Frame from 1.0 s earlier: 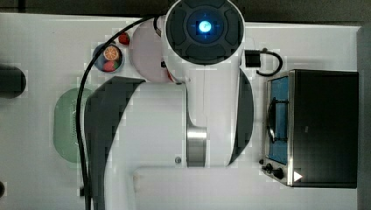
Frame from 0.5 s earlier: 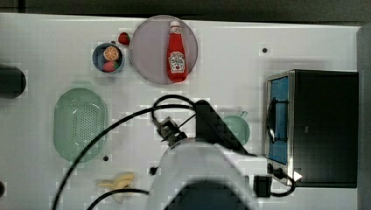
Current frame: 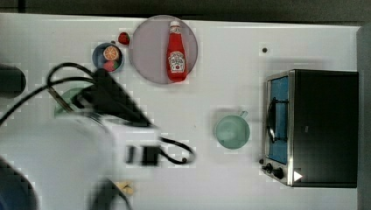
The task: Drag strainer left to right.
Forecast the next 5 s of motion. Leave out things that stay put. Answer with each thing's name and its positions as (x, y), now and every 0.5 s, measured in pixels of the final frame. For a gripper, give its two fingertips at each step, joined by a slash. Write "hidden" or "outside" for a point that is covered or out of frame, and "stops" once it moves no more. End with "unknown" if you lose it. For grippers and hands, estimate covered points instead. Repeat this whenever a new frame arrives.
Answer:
green oval strainer: (81, 125) (81, 125) (81, 125) (81, 125) (81, 125) (82, 124) (88, 124) (111, 123) (139, 119) (160, 121) (173, 123)
gripper: (139, 136)/(110, 101) (82, 147)/(65, 118) (59, 146)/(51, 117) (71, 142)/(69, 116) (98, 140)/(100, 117) (99, 136)/(99, 114) (102, 139)/(103, 115) (127, 137)/(130, 114) (156, 129)/(158, 106) (177, 132)/(178, 109) (189, 133)/(189, 110)

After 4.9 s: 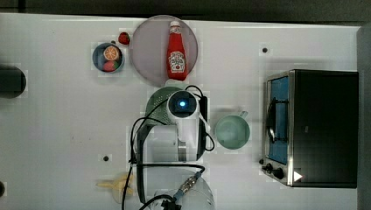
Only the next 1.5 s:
gripper: (186, 135)/(187, 112) (191, 128)/(189, 104) (181, 114)/(168, 90) (201, 79)/(175, 55)

